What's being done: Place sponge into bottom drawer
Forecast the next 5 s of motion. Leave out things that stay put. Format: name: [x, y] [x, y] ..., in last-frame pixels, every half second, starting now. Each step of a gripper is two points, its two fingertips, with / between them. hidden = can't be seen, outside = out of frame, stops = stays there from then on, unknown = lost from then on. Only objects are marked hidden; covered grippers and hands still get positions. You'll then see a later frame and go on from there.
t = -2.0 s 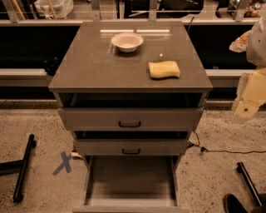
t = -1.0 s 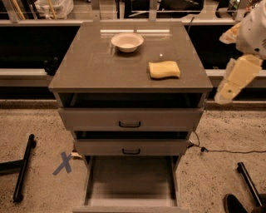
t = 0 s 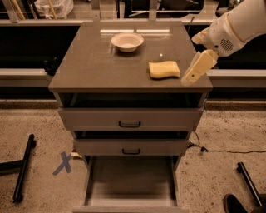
yellow sponge: [164, 69] [164, 69] [164, 69] [164, 69] [164, 69] [163, 69] [161, 68] [164, 63] [163, 68] [160, 78] [158, 88]
robot gripper: [185, 83]/[192, 39] [185, 83]/[194, 40] [186, 80]/[198, 43] [180, 80]/[192, 46] [175, 81]/[186, 50] [170, 77]/[177, 58] [168, 74]/[171, 60] [172, 70]/[175, 55] [172, 75]/[175, 59] [171, 85]/[173, 69] [169, 95]/[170, 78]

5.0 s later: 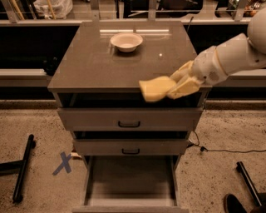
yellow sponge: [158, 88] [155, 101] [151, 114] [148, 128] [146, 144] [145, 150] [143, 156] [141, 164] [142, 165] [144, 168] [146, 173]
robot gripper: [169, 95]/[170, 78] [166, 108]/[167, 90] [163, 120]/[163, 103] [159, 134]/[159, 117] [155, 149]/[156, 135] [154, 156]/[155, 142] [152, 163]/[153, 148] [149, 170]/[150, 156] [150, 171]/[151, 157] [151, 173]/[152, 159] [153, 177]/[154, 165]

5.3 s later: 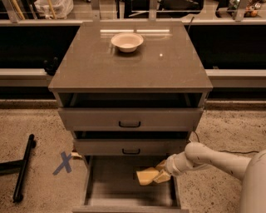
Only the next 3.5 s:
yellow sponge: [148, 176] [149, 177] [149, 178] [147, 179] [142, 180] [138, 178] [136, 177] [139, 177]
robot gripper: [155, 181]/[155, 168] [155, 181]/[156, 169] [155, 183]/[156, 171] [153, 183]/[154, 172] [148, 185]/[149, 173] [144, 183]/[145, 171] [142, 181]/[143, 170] [142, 182]/[145, 165]

